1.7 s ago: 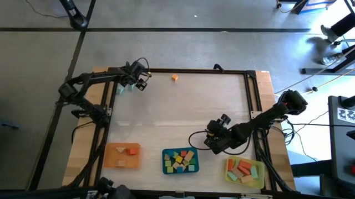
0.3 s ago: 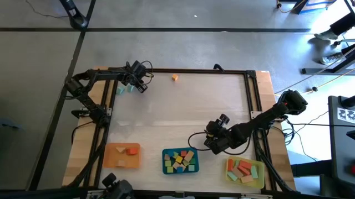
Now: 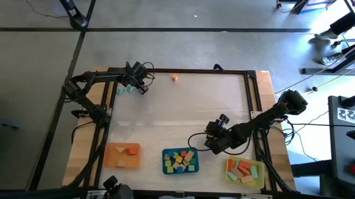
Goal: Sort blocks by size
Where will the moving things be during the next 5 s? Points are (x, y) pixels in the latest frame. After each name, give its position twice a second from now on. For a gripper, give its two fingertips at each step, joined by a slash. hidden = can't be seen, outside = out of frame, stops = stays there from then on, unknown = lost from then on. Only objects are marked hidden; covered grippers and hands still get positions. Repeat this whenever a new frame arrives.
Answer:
robot's left gripper: (139, 81)/(141, 83) (142, 81)/(143, 83) (145, 103)/(146, 105) (136, 130)/(136, 132) (126, 144)/(126, 147) (126, 149)/(127, 151) (125, 148)/(126, 154) (138, 133)/(138, 140) (141, 96)/(145, 101) (129, 83)/(134, 85) (128, 85)/(134, 89)

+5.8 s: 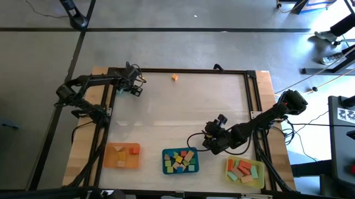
robot's left gripper: (127, 87)/(133, 90) (130, 88)/(133, 90) (134, 96)/(137, 99) (133, 125)/(133, 129) (127, 147)/(128, 151) (128, 147)/(129, 153) (136, 131)/(137, 137) (129, 88)/(134, 92) (120, 84)/(125, 87) (117, 87)/(120, 90) (121, 90)/(123, 92)
robot's right gripper: (202, 130)/(206, 123) (202, 130)/(206, 123) (202, 130)/(206, 124) (202, 130)/(206, 124) (202, 130)/(206, 124) (202, 130)/(206, 123) (198, 127)/(203, 120) (197, 107)/(202, 102) (189, 100)/(192, 92) stops

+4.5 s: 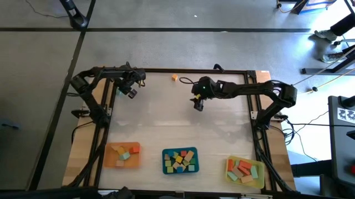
mint green block: (120, 90) hidden (131, 95) (131, 97) hidden hidden hidden hidden hidden hidden hidden
robot's left gripper: (117, 87)/(120, 90) (121, 90)/(123, 92) (130, 91)/(133, 93) (126, 87)/(132, 91) (129, 93)/(134, 96) (131, 94)/(133, 95) (136, 95)/(137, 96) (135, 120)/(135, 122) (126, 140)/(126, 142) (130, 154)/(130, 156) (130, 147)/(131, 153)

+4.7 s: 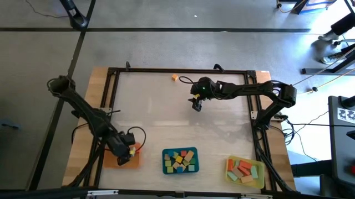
small orange cube: (175, 77) (175, 77) (175, 77) hidden hidden hidden hidden hidden (175, 128) (179, 152) hidden
robot's left gripper: (130, 153)/(130, 156) (136, 135)/(138, 140) (159, 85)/(163, 90) (170, 72)/(173, 76) (173, 74)/(177, 78) (174, 75)/(177, 79) (174, 76)/(176, 78) (179, 83)/(181, 87) (183, 124)/(182, 129) (180, 151)/(179, 156) (180, 148)/(179, 157)
robot's right gripper: (189, 100)/(191, 93) (189, 100)/(191, 93) (190, 97)/(192, 91) (194, 97)/(197, 91) (196, 97)/(199, 91) (195, 97)/(198, 91) (196, 99)/(199, 93) (204, 112)/(206, 105) (205, 130)/(206, 123) (209, 143)/(210, 135) (209, 143)/(210, 135)

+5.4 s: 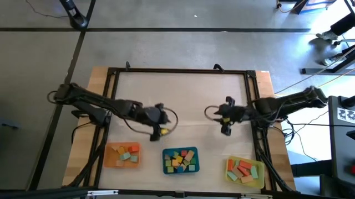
robot's left gripper: (171, 124)/(170, 130) (159, 107)/(159, 110) (150, 108)/(150, 109) (149, 107)/(149, 108) (146, 105)/(146, 106) (144, 104)/(144, 105) (143, 105)/(143, 106) (140, 106)/(140, 107) stops
robot's right gripper: (213, 121)/(214, 115) (216, 106)/(217, 104) (223, 103)/(223, 101) (221, 104)/(222, 103) (222, 106)/(222, 104) (224, 105)/(224, 104) (223, 107)/(223, 106) stops

